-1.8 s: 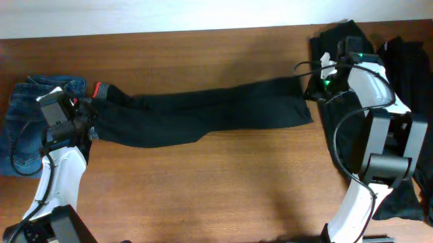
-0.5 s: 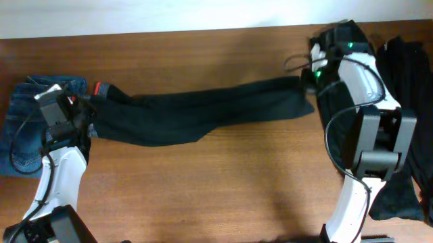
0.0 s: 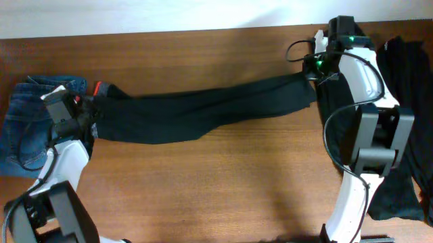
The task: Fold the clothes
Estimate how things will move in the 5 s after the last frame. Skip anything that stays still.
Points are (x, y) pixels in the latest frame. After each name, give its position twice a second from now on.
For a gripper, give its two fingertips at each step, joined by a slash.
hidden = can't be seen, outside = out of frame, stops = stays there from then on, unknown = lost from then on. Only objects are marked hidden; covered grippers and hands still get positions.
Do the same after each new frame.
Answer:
black leggings with red waistband: (196, 110) (196, 111) (196, 112) (198, 112) (200, 111) (198, 111) (195, 111) (195, 111) (195, 111) (199, 111) (219, 110)
robot's left gripper: (84, 106)/(84, 106) (80, 122)/(106, 105) (85, 100)/(115, 86) (110, 123)/(137, 112) (118, 120)/(144, 109) (109, 121)/(136, 111) (107, 122)/(135, 111) (107, 122)/(135, 112) (107, 123)/(135, 112) (109, 123)/(136, 112) (112, 106)/(140, 96)
robot's right gripper: (306, 75)/(306, 75) (298, 79)/(318, 82) (279, 76)/(291, 77) (278, 100)/(289, 101) (294, 102)/(307, 104) (305, 101)/(322, 105) (295, 101)/(312, 106) (292, 101)/(310, 106) (292, 98)/(309, 101) (298, 102)/(298, 102) (338, 92)/(339, 92)

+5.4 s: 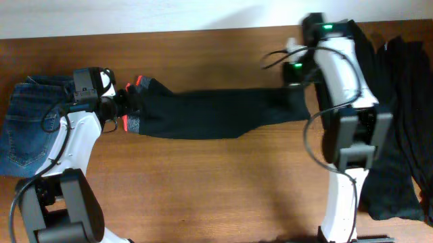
black leggings with red waistband: (213, 111) (207, 111) (202, 111) (198, 111) (190, 111) (168, 110) (151, 111) (151, 111) (182, 108) stops
robot's left gripper: (113, 108)/(141, 97) (113, 110)/(141, 99) (114, 111)/(141, 99) (118, 106)/(145, 96) (144, 111)/(150, 108) (109, 94)/(110, 94) (110, 93)/(111, 93) (109, 89)/(110, 89) (184, 115)/(206, 118) (156, 62)/(184, 64) (80, 102)/(110, 89)
robot's right gripper: (285, 89)/(285, 89) (214, 93)/(216, 93) (204, 103)/(223, 96) (243, 97)/(263, 94) (244, 98)/(264, 96) (270, 93)/(289, 94) (285, 91)/(304, 93) (285, 92)/(305, 94) (284, 95)/(303, 97) (278, 95)/(297, 96) (201, 104)/(217, 92)

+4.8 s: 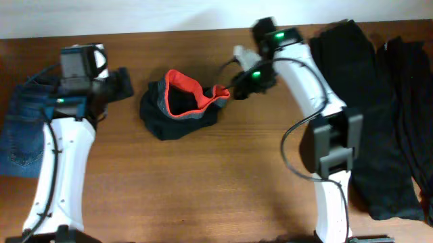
black leggings with red waistband: (181, 106) (181, 106) (181, 106) (186, 105) (204, 103) (204, 103) (204, 102) (204, 102) (203, 103) (202, 104) (198, 104)
robot's left gripper: (96, 85)/(126, 78) (89, 112)/(117, 99) (89, 112)/(117, 99) (90, 113)/(118, 99) (91, 115)/(119, 101) (103, 105)/(129, 93) (160, 77)/(181, 79) (164, 83)/(185, 85) (163, 91)/(184, 93) (158, 92)/(179, 93) (151, 93)/(175, 94)
robot's right gripper: (231, 98)/(248, 91) (167, 117)/(180, 99) (163, 123)/(172, 112) (215, 92)/(215, 92) (228, 107)/(242, 104) (261, 100)/(276, 96) (229, 96)/(236, 94) (193, 107)/(198, 104) (198, 120)/(202, 117) (203, 130)/(208, 127) (203, 130)/(207, 127)

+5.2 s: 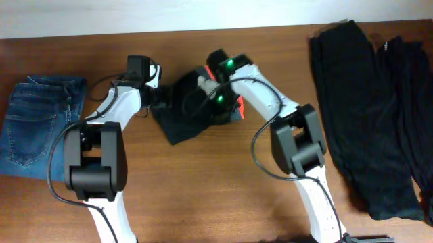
black leggings with red waistband: (196, 103) (191, 126) (193, 128) (194, 128) (202, 130) (189, 128) (108, 117) (70, 114) (50, 116) (45, 120) (43, 123)
robot's left gripper: (149, 99)/(172, 99) (146, 139)/(168, 137) (153, 131)/(178, 130) (166, 129)/(189, 129) (181, 138)/(188, 137) (168, 131)/(169, 131) (98, 115)/(98, 115) (55, 104)/(56, 104) (21, 114)/(22, 114) (14, 117)/(16, 117) outside/(24, 116)
robot's right gripper: (209, 124)/(214, 121) (249, 84)/(257, 83) (248, 86)/(256, 85) (248, 87)/(256, 86) (249, 88)/(256, 87) stops

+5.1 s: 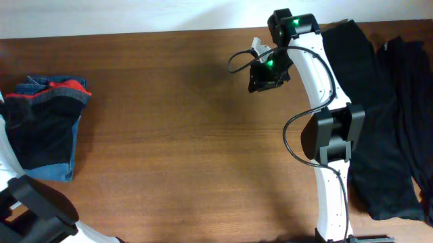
robot's left gripper: outside/(25, 116) (40, 120)/(50, 115) (99, 88)/(124, 85) (145, 81)/(174, 86) (130, 91)/(164, 98) (122, 132)/(158, 141) (128, 144)/(162, 151) (131, 148)/(163, 154) stops
robot's right gripper: (250, 91)/(257, 90) (250, 91)/(257, 90) (274, 77)/(287, 77) (293, 75)/(321, 77) (319, 64)/(356, 65) (315, 113)/(352, 112) (306, 142)/(340, 140) (299, 150)/(330, 150) (304, 144)/(339, 141) (314, 158)/(354, 151) (308, 151)/(347, 144)

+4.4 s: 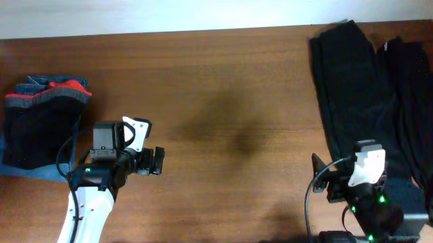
robot's left gripper: (131, 148)/(163, 154) (131, 148)/(163, 154) (131, 148)/(163, 154) (131, 148)/(163, 154) (130, 147)/(163, 153) (118, 145)/(155, 154) (121, 145)/(158, 153) (112, 154)/(150, 157) stops
robot's right gripper: (313, 155)/(353, 149) (308, 155)/(347, 149) (304, 144)/(341, 138) (301, 148)/(337, 143) stops

